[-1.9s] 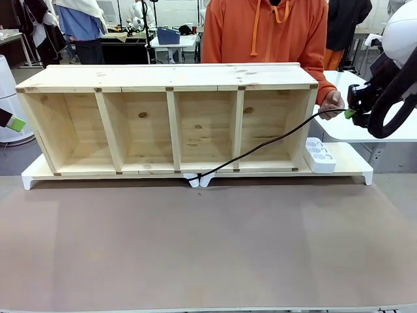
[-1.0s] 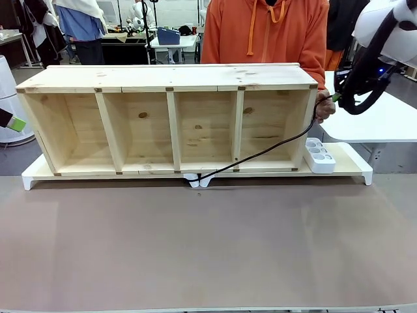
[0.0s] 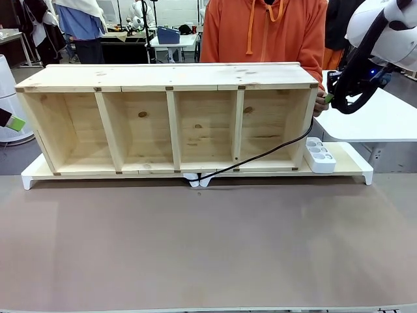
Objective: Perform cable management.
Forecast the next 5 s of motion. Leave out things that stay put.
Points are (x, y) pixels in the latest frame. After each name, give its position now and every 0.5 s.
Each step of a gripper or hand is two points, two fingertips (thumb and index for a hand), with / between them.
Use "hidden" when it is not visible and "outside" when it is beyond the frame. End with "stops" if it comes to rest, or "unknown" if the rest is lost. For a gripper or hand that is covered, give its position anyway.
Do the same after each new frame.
black power cable with plug: (279, 147) (280, 153) (282, 161) (285, 168) (283, 164) (289, 169) (295, 180) (302, 194) (308, 208) (297, 213) (289, 215)
human hand: (318, 95)/(316, 101) (317, 98)/(315, 104) (315, 104)/(314, 110) (319, 113)/(318, 118) (333, 118)/(341, 121) (352, 131)/(359, 135) outside outside outside outside (329, 119)/(331, 126)
robot's right gripper: (332, 102)/(327, 101) (332, 102)/(327, 101) (335, 97)/(319, 94) (339, 94)/(317, 90) stops

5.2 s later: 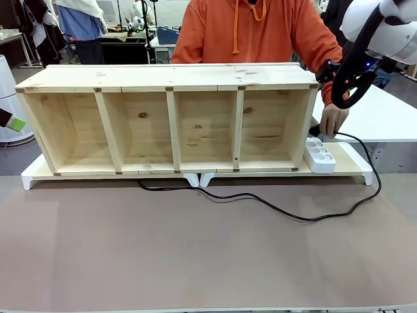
human hand: (322, 128)/(324, 134) (315, 139)/(324, 145) (315, 139)/(324, 145) (315, 139)/(323, 145) (315, 139)/(323, 145) (313, 141)/(319, 148) (313, 141)/(321, 147) (310, 142)/(317, 146) outside outside outside

